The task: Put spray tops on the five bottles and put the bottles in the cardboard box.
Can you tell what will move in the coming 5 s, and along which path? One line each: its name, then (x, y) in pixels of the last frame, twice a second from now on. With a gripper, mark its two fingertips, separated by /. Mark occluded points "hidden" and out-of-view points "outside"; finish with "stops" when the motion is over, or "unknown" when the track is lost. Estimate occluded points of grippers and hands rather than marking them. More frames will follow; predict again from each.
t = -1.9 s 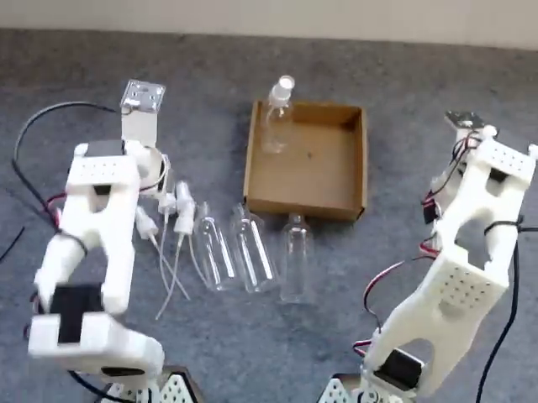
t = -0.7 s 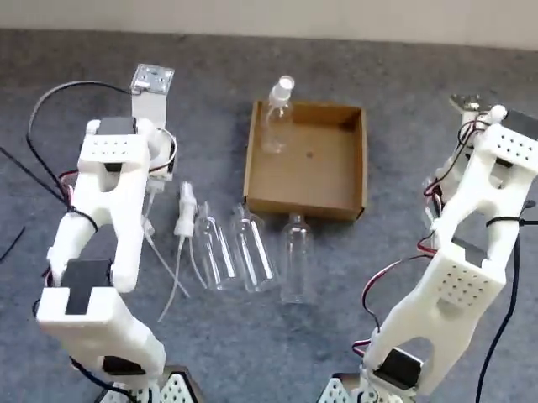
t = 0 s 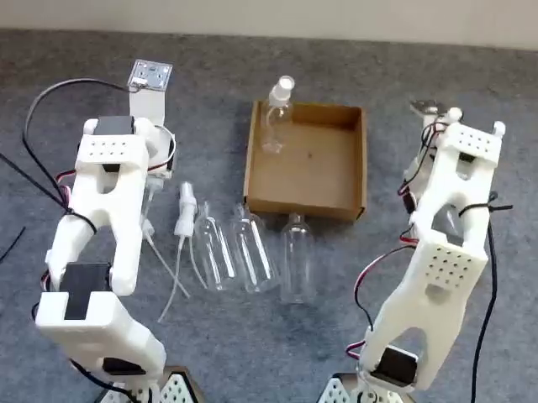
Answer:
white spray top: (151, 190) (151, 190) (151, 190) (151, 190) (151, 190) (151, 190) (148, 179) (140, 152) (144, 170) (164, 151) (212, 110)
clear plastic bottle: (454, 232) (458, 235) (458, 235) (458, 234) (457, 233) (454, 233) (443, 217) (421, 179) (376, 151) (315, 180) (284, 221)
left gripper: (148, 172)/(164, 175) (148, 172)/(164, 175) (148, 172)/(164, 175) (148, 172)/(164, 175) (148, 172)/(164, 175) (148, 172)/(164, 175) (145, 158)/(162, 161) (137, 124)/(157, 127) (147, 125)/(169, 131) (161, 100)/(193, 107) (201, 64)/(239, 71)
right gripper: (425, 207)/(462, 210) (432, 210)/(467, 213) (431, 211)/(465, 214) (431, 209)/(464, 212) (429, 202)/(465, 205) (424, 201)/(458, 204) (417, 189)/(449, 191) (404, 153)/(436, 155) (358, 128)/(393, 128) (290, 169)/(331, 158) (257, 216)/(300, 198)

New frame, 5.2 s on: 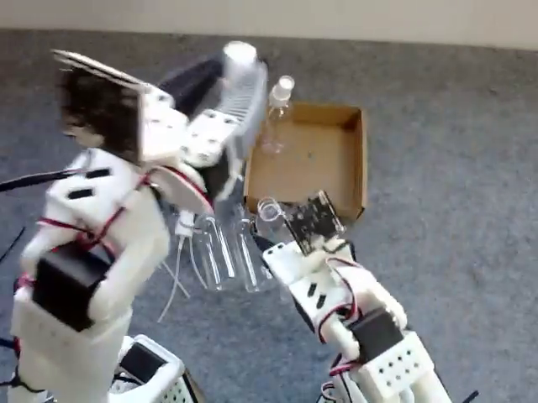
white spray top: (238, 99) (251, 100) (263, 101) (279, 107) (301, 127) (306, 146) (298, 180) (288, 196) (292, 177) (295, 158) (298, 139)
clear plastic bottle: (281, 232) (284, 232) (288, 232) (291, 233) (291, 233) (292, 233) (296, 230) (299, 229) (301, 211) (303, 192) (304, 174)
left gripper: (225, 55)/(264, 62) (239, 59)/(277, 66) (253, 63)/(291, 71) (270, 71)/(307, 79) (295, 90)/(330, 101) (299, 115)/(330, 123) (291, 155)/(319, 165) (282, 153)/(313, 167) (256, 165)/(286, 179) (229, 177)/(258, 191) (202, 190)/(231, 202)
right gripper: (252, 227)/(296, 207) (256, 223)/(298, 204) (259, 220)/(300, 202) (262, 217)/(301, 201) (262, 217)/(301, 201) (264, 217)/(303, 201) (269, 216)/(308, 198) (272, 215)/(308, 197) (273, 196)/(312, 181) (275, 178)/(315, 165) (276, 160)/(318, 149)

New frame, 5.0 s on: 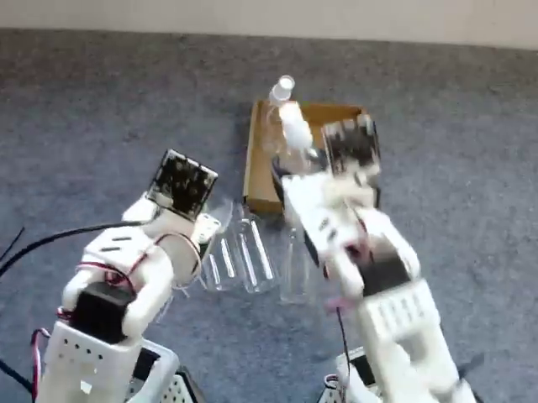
white spray top: (298, 139) (235, 130) (245, 146) (307, 131) (339, 103) (335, 99) (335, 100) (335, 101) (336, 101) hidden (338, 100)
clear plastic bottle: (304, 174) (248, 167) (258, 181) (310, 164) (337, 132) (332, 126) stops
left gripper: (202, 190)/(231, 202) (207, 205)/(250, 224) (207, 206)/(247, 223) (202, 200)/(243, 210) (187, 192)/(229, 201) (183, 189)/(226, 198) stops
right gripper: (276, 160)/(318, 149) (219, 165)/(260, 149) (230, 174)/(270, 159) (284, 148)/(326, 139) (319, 117)/(355, 114) (318, 112)/(351, 109) (314, 112)/(352, 110) (313, 102)/(353, 99) (323, 77)/(362, 76) (319, 112)/(357, 113) (288, 219)/(322, 215)

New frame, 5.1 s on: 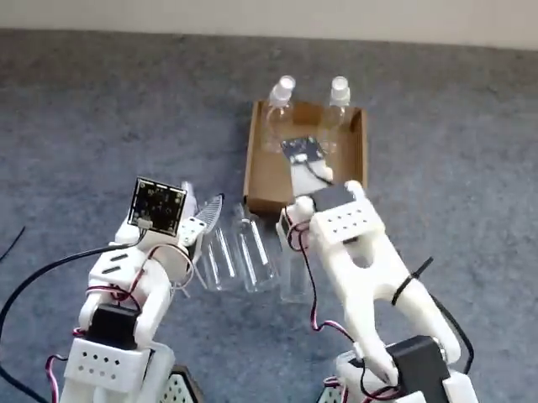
clear plastic bottle: (297, 259) (319, 267) (342, 275) (382, 255) (427, 227) (427, 228) (427, 228) (430, 228) (434, 227) hidden hidden
white spray top: (153, 243) (153, 243) (153, 243) (153, 243) (153, 243) (153, 243) (151, 247) (141, 225) (142, 209) (160, 247) (162, 252)
white spray top: (179, 247) (179, 247) (179, 247) (179, 247) (179, 247) (179, 247) (179, 247) (179, 247) (179, 247) (182, 260) (182, 265)
left gripper: (180, 187)/(222, 195) (167, 183)/(209, 188) (154, 179)/(195, 181) (126, 188)/(160, 188) (94, 200)/(119, 198) (113, 217)/(137, 213) (126, 223)/(146, 220) (128, 199)/(145, 199) (140, 182)/(157, 185) (164, 217)/(180, 222) (166, 222)/(182, 228)
right gripper: (281, 243)/(314, 238) (302, 249)/(334, 244) (324, 255)/(354, 251) (365, 240)/(395, 238) (412, 220)/(440, 222) (412, 221)/(440, 222) (412, 221)/(440, 222) (414, 219)/(443, 221) (422, 218)/(451, 221) (432, 216)/(460, 220) (421, 212)/(453, 215)

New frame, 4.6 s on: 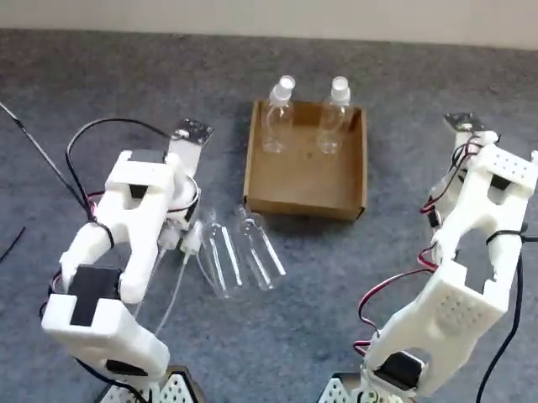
clear plastic bottle: hidden hidden hidden (429, 181) (352, 182) (293, 200) (285, 218) (286, 223) stops
white spray top: (162, 252) (162, 252) (162, 252) (159, 219) (138, 195) (157, 182) (224, 126) (287, 113) (297, 130) (293, 150) (290, 171)
left gripper: (166, 222)/(182, 228) (166, 222)/(182, 228) (166, 222)/(182, 228) (161, 190)/(178, 195) (140, 154)/(160, 157) (150, 132)/(177, 136) (217, 72)/(250, 80) (288, 61)/(317, 70) (298, 83)/(325, 92) (292, 109)/(318, 119) (287, 136)/(311, 145)
right gripper: (434, 215)/(462, 219) (418, 211)/(451, 214) (418, 210)/(449, 214) (417, 169)/(449, 173) (332, 159)/(371, 153) (266, 191)/(309, 177) (258, 211)/(299, 194) stops

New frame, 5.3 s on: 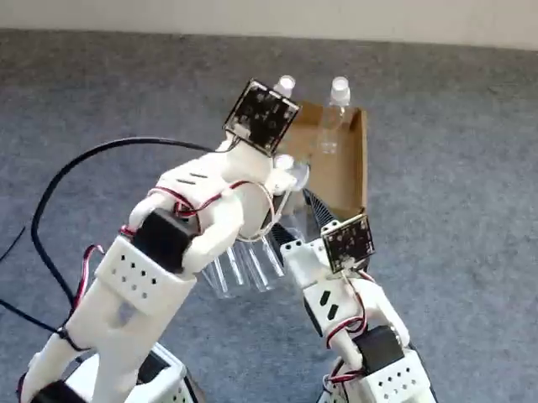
clear plastic bottle: (292, 222) (292, 222) (293, 222) (304, 201) (265, 184) (248, 180) (244, 181) (242, 177) (255, 154) (264, 138) (271, 137)
white spray top: (288, 186) (288, 190) (289, 191) (300, 169) (257, 146) (240, 138) (236, 137) (235, 136) (251, 118) (262, 106) (269, 107)
left gripper: (277, 156)/(306, 165) (261, 138)/(300, 147) (253, 140)/(290, 147) (203, 166)/(239, 173) (203, 193)/(243, 207) (199, 197)/(239, 215) (195, 196)/(233, 217) (199, 198)/(236, 217) (175, 193)/(214, 203) (160, 189)/(200, 193) (160, 189)/(200, 193)
right gripper: (266, 207)/(304, 189) (265, 207)/(304, 189) (265, 208)/(305, 190) (276, 190)/(317, 173) (240, 173)/(280, 158) (224, 167)/(264, 154) (219, 167)/(260, 154) (218, 164)/(257, 150) (231, 140)/(270, 128) (241, 123)/(280, 113) (249, 122)/(288, 113)

